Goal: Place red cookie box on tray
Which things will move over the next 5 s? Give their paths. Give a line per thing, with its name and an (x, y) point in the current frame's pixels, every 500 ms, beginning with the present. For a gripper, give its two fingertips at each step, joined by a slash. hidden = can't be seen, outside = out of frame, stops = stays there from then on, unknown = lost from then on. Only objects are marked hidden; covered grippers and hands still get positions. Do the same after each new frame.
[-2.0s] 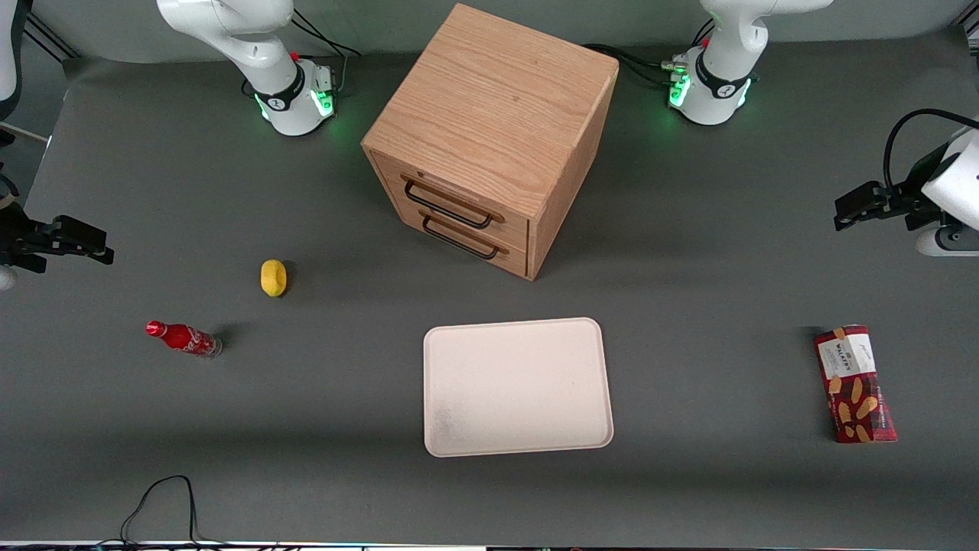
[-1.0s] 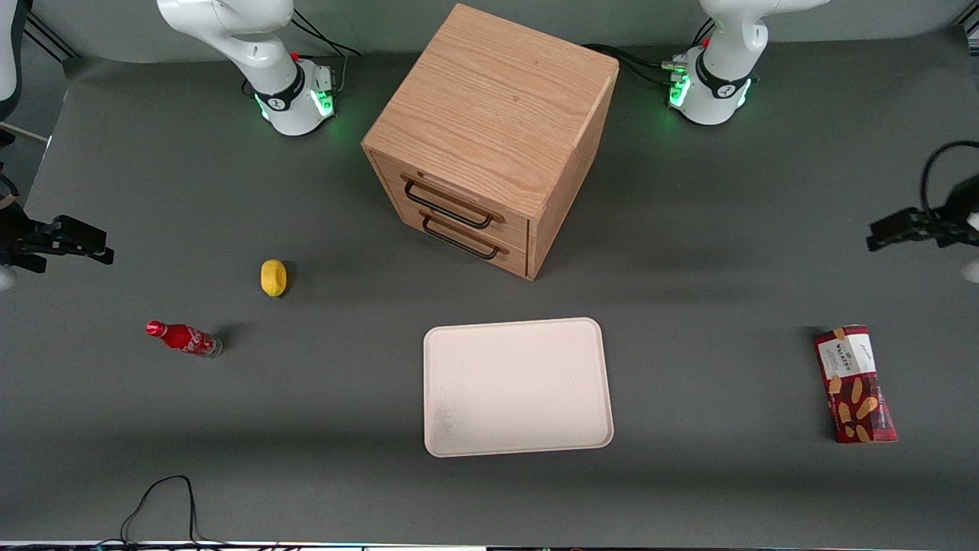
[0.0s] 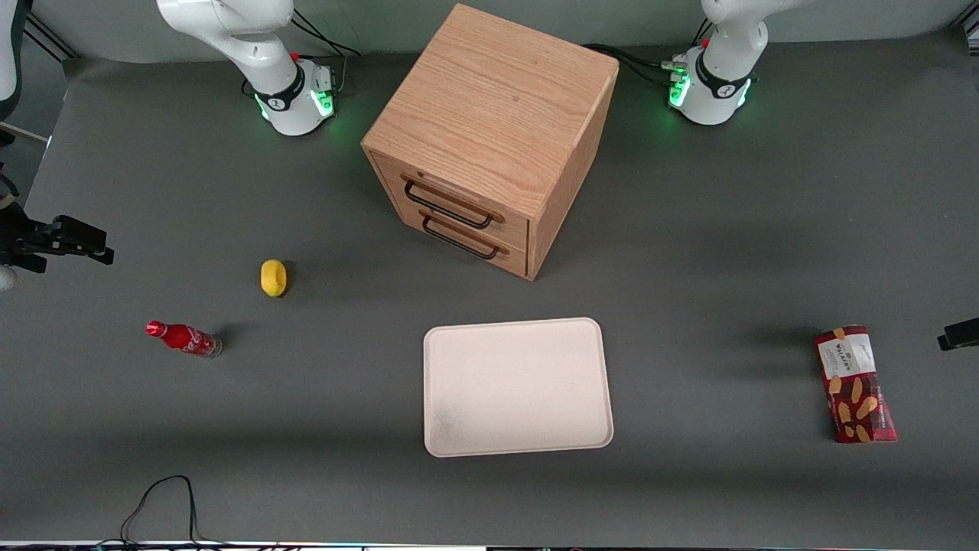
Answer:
red cookie box: (855, 384) (855, 384) (855, 384) (855, 384) (862, 382) (879, 376) (901, 358) (925, 330) (950, 303) (806, 322) (686, 330)
gripper: (943, 344)/outside (884, 362)/(936, 363) (857, 373)/(905, 374) (844, 382)/(890, 383) (850, 385)/(869, 385) (864, 385)/(866, 385) (941, 336)/(943, 336) outside (950, 305)/(952, 305) (819, 323)/(821, 323) (670, 332)/(672, 332)

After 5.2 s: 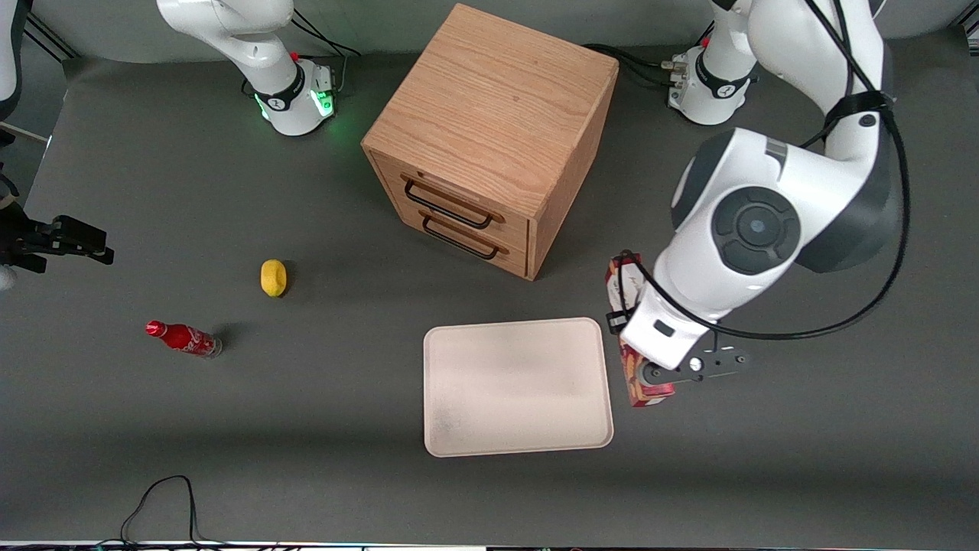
red cookie box: (641, 331) (616, 358) (604, 380) (596, 381) stops
gripper: (638, 331)/(640, 331) (612, 358)/(614, 358) (601, 381)/(603, 381) (596, 382)/(597, 381) (593, 381)/(594, 381) (583, 383)/(605, 380) (620, 330)/(674, 322) (768, 271)/(833, 270) (801, 262)/(864, 263) (827, 258)/(891, 260) (831, 235)/(897, 234)

